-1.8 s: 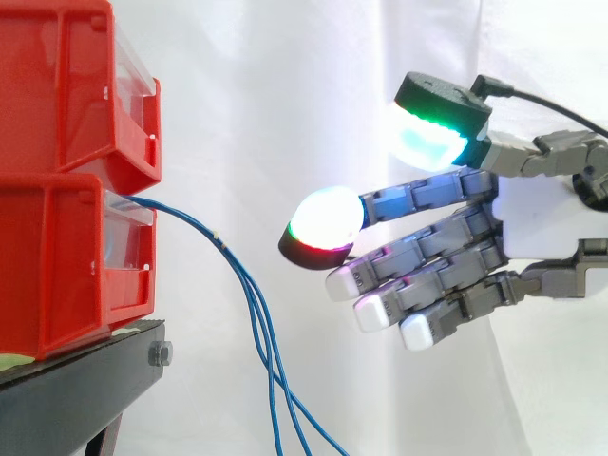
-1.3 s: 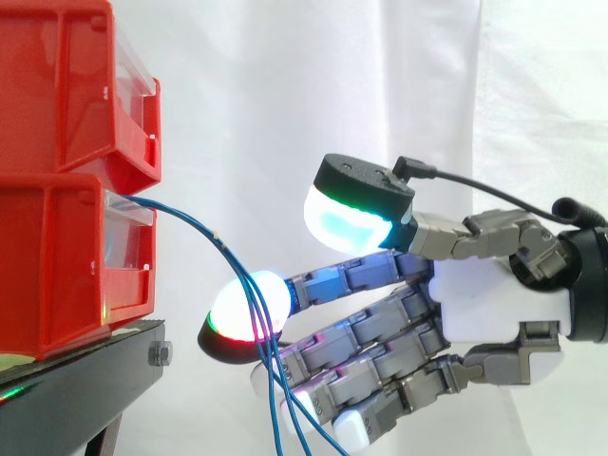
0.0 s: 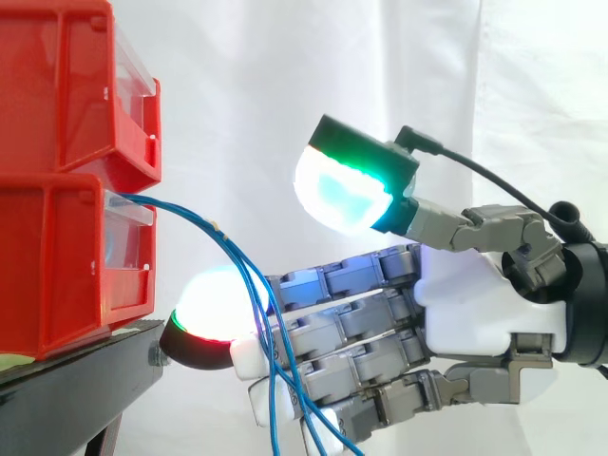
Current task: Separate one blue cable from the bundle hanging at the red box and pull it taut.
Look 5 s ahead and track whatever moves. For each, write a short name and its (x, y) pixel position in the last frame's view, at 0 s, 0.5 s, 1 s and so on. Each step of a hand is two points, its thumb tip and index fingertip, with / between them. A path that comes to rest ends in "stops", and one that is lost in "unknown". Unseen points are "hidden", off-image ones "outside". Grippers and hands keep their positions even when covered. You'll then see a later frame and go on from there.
blue cable bundle: (263, 300) (280, 297) (333, 280) (352, 269) (360, 257) (365, 240) (363, 207) (361, 180) stops
five-fingered robot hand: (316, 199)/(215, 295) (304, 176)/(211, 259) (295, 158)/(206, 234) (299, 190)/(217, 260) (332, 193)/(263, 263) (356, 190)/(299, 256) (340, 166)/(297, 209) (327, 146)/(297, 171) (324, 135)/(301, 170) (327, 105)/(301, 170) (332, 105)/(297, 172)

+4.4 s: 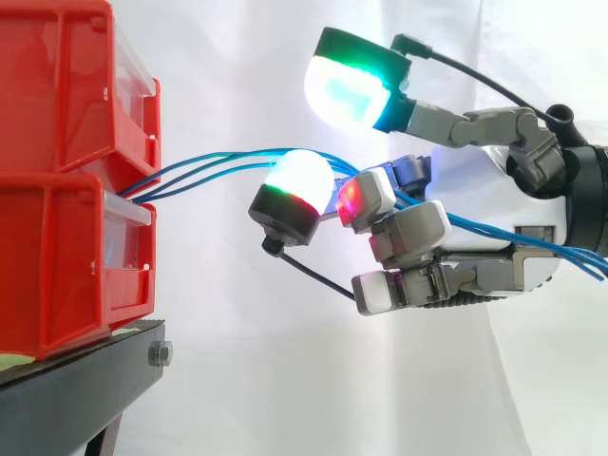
blue cable bundle: (361, 180) (361, 182) (361, 183) (361, 199) (364, 217) (368, 236) (367, 245) (368, 221) (369, 215) stops
five-fingered robot hand: (326, 105)/(301, 169) (331, 105)/(298, 171) (323, 145)/(297, 177) (320, 133)/(295, 191) (321, 165)/(299, 212) (324, 211)/(305, 236) (337, 226)/(314, 238) (331, 175)/(317, 214) (337, 179)/(322, 212) (330, 179)/(324, 210) (335, 182)/(324, 209)

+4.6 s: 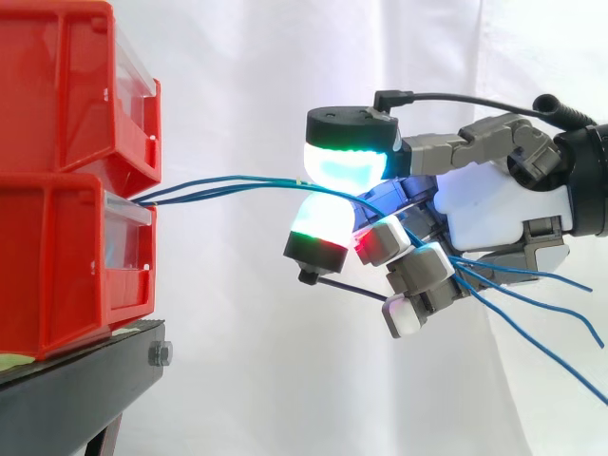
five-fingered robot hand: (328, 178)/(324, 209) (337, 183)/(324, 208) (341, 185)/(324, 207) (336, 179)/(324, 204) (333, 170)/(325, 203) (333, 162)/(326, 203) (333, 165)/(326, 201) (336, 172)/(327, 201) (339, 176)/(328, 201) (334, 162)/(327, 200) (334, 155)/(326, 197)

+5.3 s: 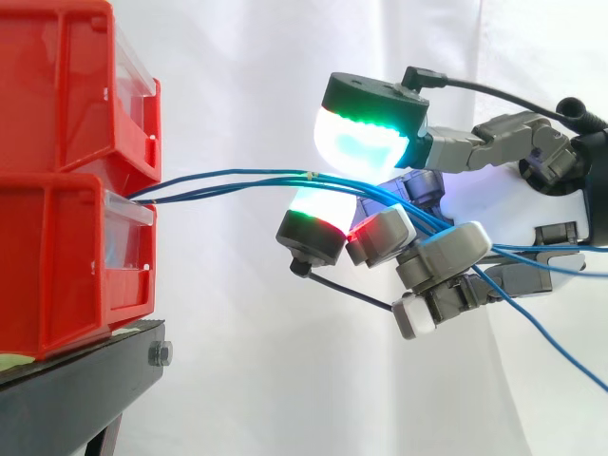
blue cable bundle: (378, 196) (375, 201) (374, 197) (370, 191) stops
five-fingered robot hand: (338, 159)/(324, 193) (337, 154)/(323, 210) (326, 142)/(320, 199) (324, 152)/(317, 191) (322, 159)/(314, 186) (318, 162)/(310, 189) (314, 150)/(308, 188) (313, 158)/(307, 188) (312, 162)/(305, 190) (312, 159)/(304, 191) (313, 140)/(306, 189)

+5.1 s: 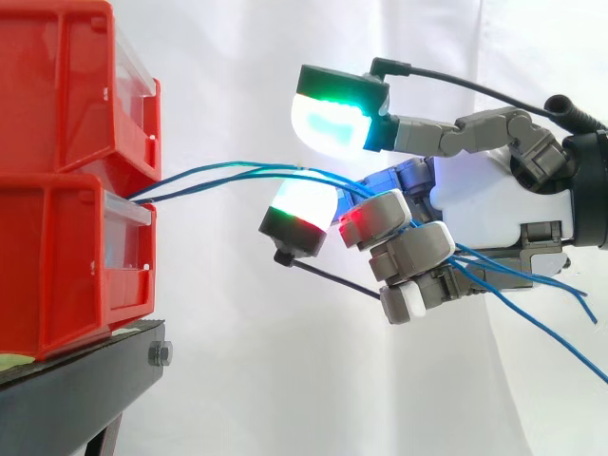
blue cable bundle: (367, 194) (367, 191) (368, 188) (368, 194) (369, 194) (371, 197) (371, 201) (370, 205) (367, 210) stops
five-fingered robot hand: (313, 137)/(307, 188) (312, 160)/(307, 184) (310, 159)/(307, 182) (313, 161)/(307, 184) (310, 142)/(297, 195) (313, 168)/(295, 199) (313, 171)/(292, 201) (314, 160)/(291, 202) (317, 127)/(291, 202) (315, 176)/(291, 203) (326, 169)/(295, 203)

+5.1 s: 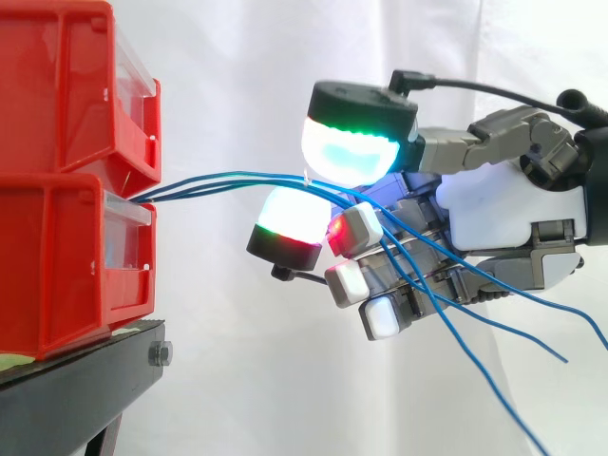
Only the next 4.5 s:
blue cable bundle: (371, 212) (372, 213) (376, 211) (382, 202) (382, 210) (380, 196) (381, 198) (380, 194) (380, 190) (381, 187)
five-fingered robot hand: (328, 167)/(295, 203) (324, 176)/(300, 205) (319, 165)/(305, 201) (315, 125)/(310, 187) (315, 134)/(295, 201) (311, 143)/(291, 190) (313, 170)/(295, 194) (313, 155)/(291, 196) (311, 156)/(288, 197) (310, 132)/(288, 192)

